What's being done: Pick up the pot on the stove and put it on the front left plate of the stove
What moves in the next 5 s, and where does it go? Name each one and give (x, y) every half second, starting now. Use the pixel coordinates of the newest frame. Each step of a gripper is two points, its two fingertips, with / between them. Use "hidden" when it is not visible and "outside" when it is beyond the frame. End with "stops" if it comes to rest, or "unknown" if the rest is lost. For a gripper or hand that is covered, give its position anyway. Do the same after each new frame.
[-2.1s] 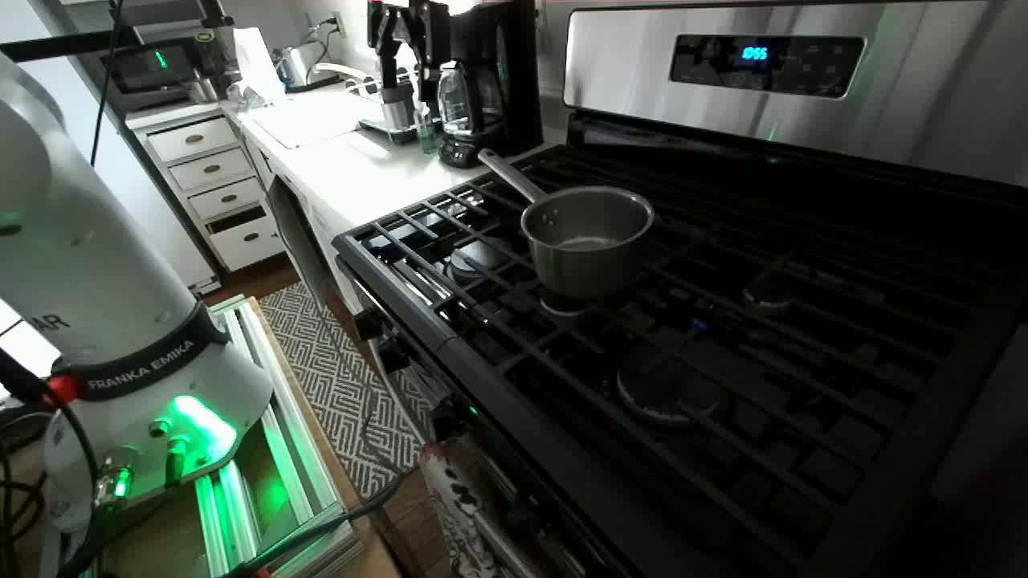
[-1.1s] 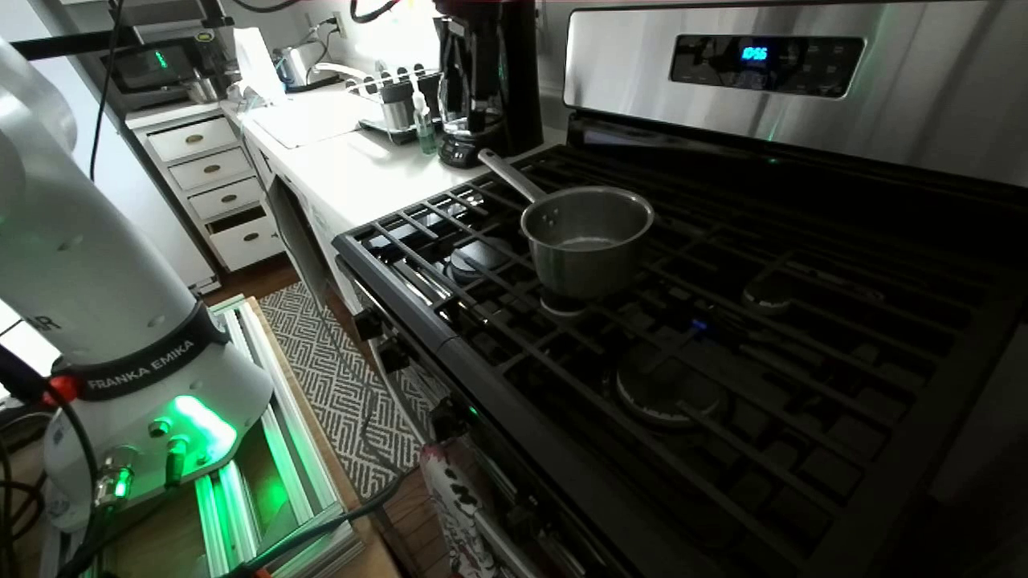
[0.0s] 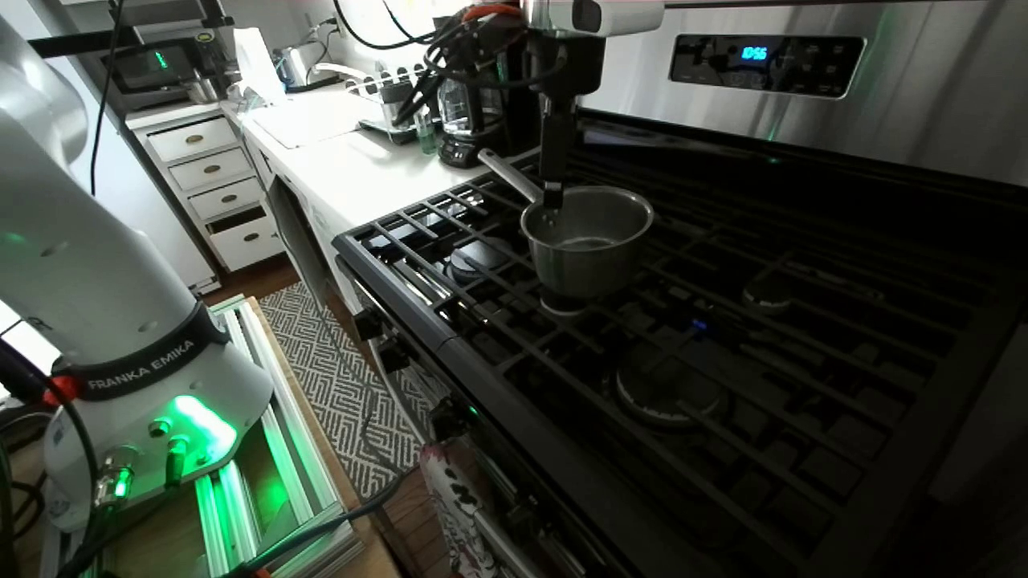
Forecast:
steel saucepan with long handle: (581, 236) (581, 236) (581, 236) (581, 236) (581, 236) (581, 236) (581, 236) (566, 230) (556, 226) (548, 222) (509, 217)
gripper: (554, 208)/(560, 176) (559, 239)/(571, 203) (558, 249)/(572, 211) (562, 243)/(575, 206) (559, 253)/(574, 217) (539, 270)/(560, 232) (538, 270)/(554, 242) (546, 265)/(550, 258) (547, 264)/(549, 261) (540, 258)/(541, 255) (503, 251)/(504, 249)

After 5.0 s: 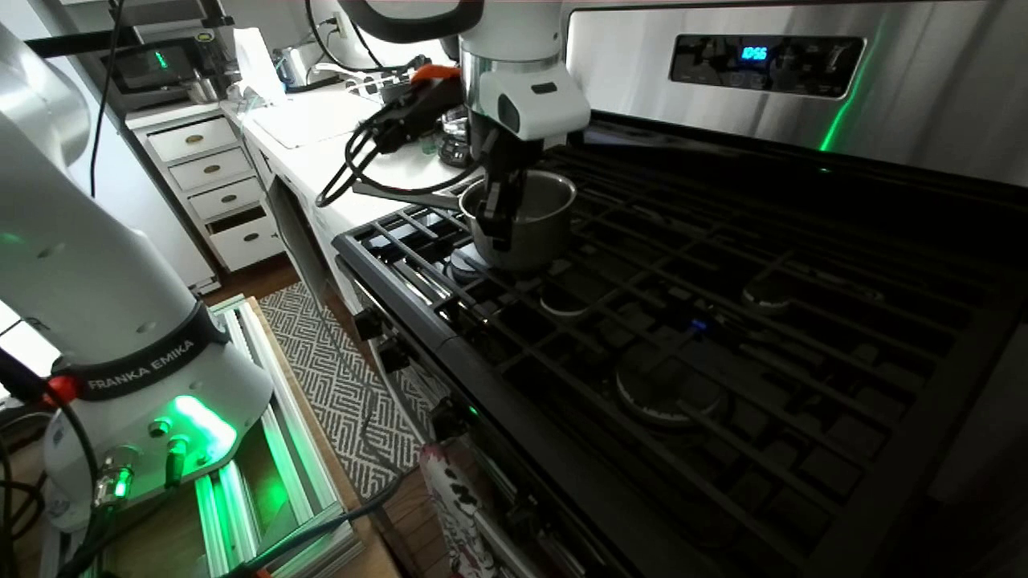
steel saucepan with long handle: (509, 217) (473, 214) (462, 207) (456, 208) (452, 212) (454, 214) (462, 214) (471, 214) (471, 214) (459, 214) (458, 214)
gripper: (503, 251)/(504, 249) (467, 245)/(468, 243) (458, 236)/(459, 233) (451, 238)/(453, 235) (450, 241)/(451, 239) (448, 248)/(456, 232) (444, 257)/(457, 235) (459, 254)/(461, 250) (462, 250)/(464, 248) (446, 249)/(447, 247) (444, 250)/(446, 248)

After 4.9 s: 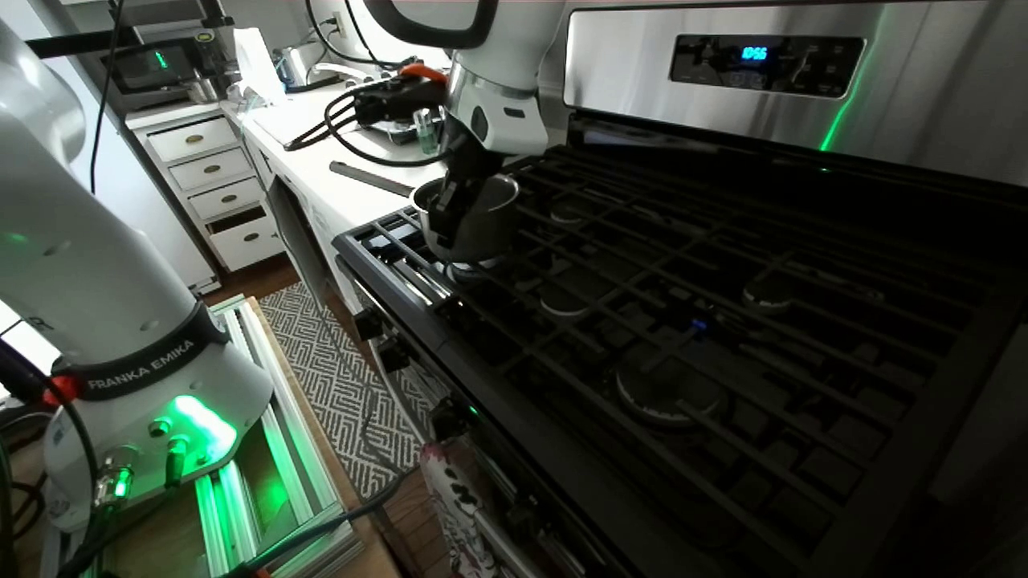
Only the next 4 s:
gripper: (445, 249)/(446, 247) (432, 260)/(447, 248) (431, 260)/(448, 247) (430, 254)/(464, 228) (455, 208)/(486, 177) (479, 156)/(498, 124) (496, 132)/(508, 105) (507, 91)/(512, 69) (506, 77)/(511, 56)

